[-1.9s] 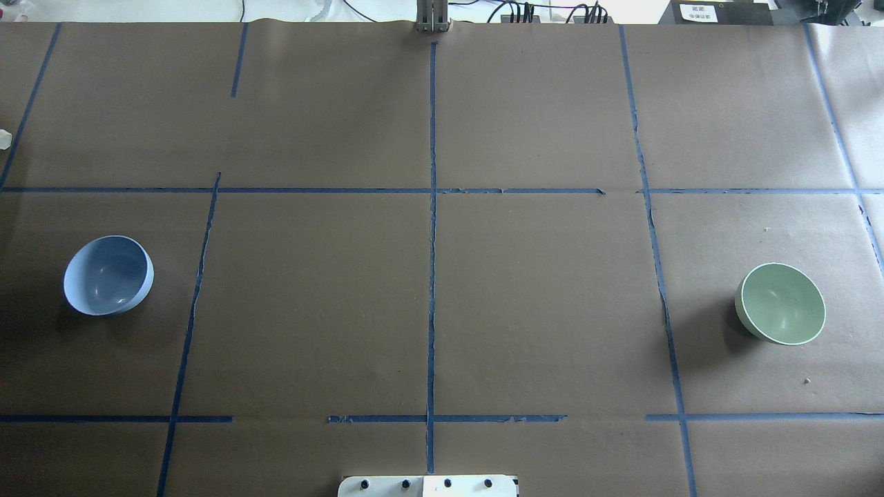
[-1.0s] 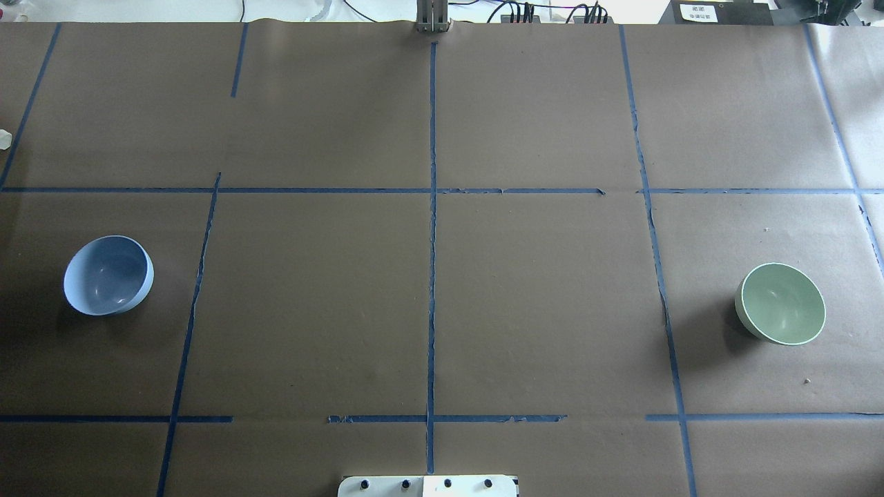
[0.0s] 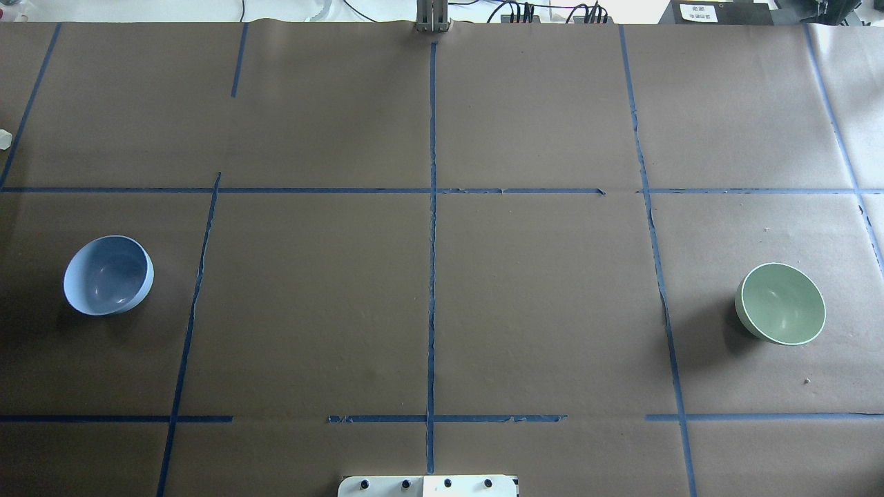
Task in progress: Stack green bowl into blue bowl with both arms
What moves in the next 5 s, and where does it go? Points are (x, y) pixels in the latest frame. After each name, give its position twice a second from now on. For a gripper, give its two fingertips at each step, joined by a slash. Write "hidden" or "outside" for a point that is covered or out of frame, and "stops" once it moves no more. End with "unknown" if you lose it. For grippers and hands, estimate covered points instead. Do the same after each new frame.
blue bowl: (109, 275) (109, 275) (109, 275) (109, 275) (137, 263) (208, 232) (285, 225) (370, 247) (437, 263) stops
robot's left gripper: outside outside outside/(23, 266) (43, 291)/(88, 289) (81, 287)/(104, 287) (217, 233)/(219, 232) (365, 256)/(367, 255) (392, 267)/(395, 267) (400, 275)/(404, 274) (395, 240)/(427, 232) (383, 210)/(432, 193)
robot's right gripper: outside outside outside outside (875, 231)/outside (857, 239)/outside (846, 248)/(883, 242) (843, 259)/(879, 254) (832, 266)/(867, 261) (803, 282)/(843, 276) (776, 299)/(809, 295)

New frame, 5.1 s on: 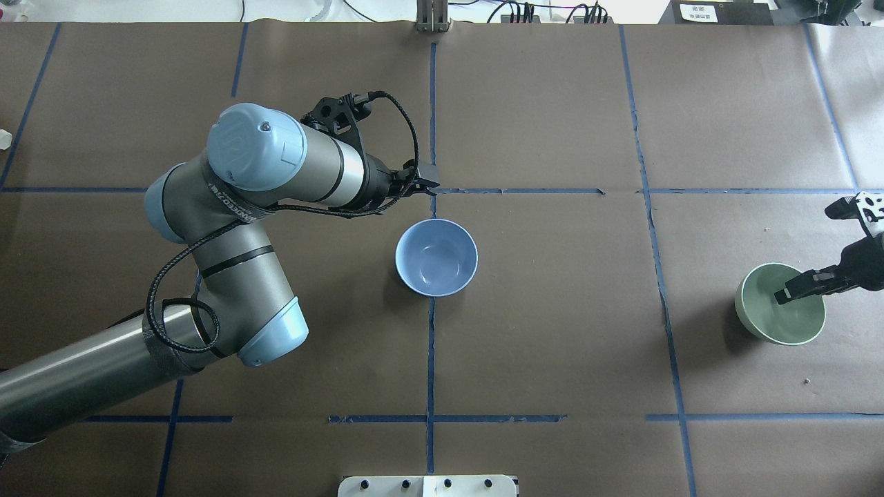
green bowl: (780, 304) (764, 295) (636, 258) (511, 240) (446, 251) (436, 253) stops
robot's left gripper: (382, 207)/(431, 190) (368, 182)/(418, 161) (327, 128)/(377, 100) (311, 125)/(359, 95) (304, 130)/(350, 100) (305, 132)/(351, 103) (304, 133)/(351, 104) (267, 156)/(313, 133) (106, 163)/(151, 159) outside outside
robot's right gripper: (774, 299)/(798, 296) (771, 293)/(774, 293) (662, 251)/(664, 251) (499, 249)/(503, 251) (464, 264)/(467, 265) (462, 259)/(466, 260) (446, 240)/(472, 253) (566, 174)/(608, 209) (762, 133)/(802, 158) (853, 135)/outside outside

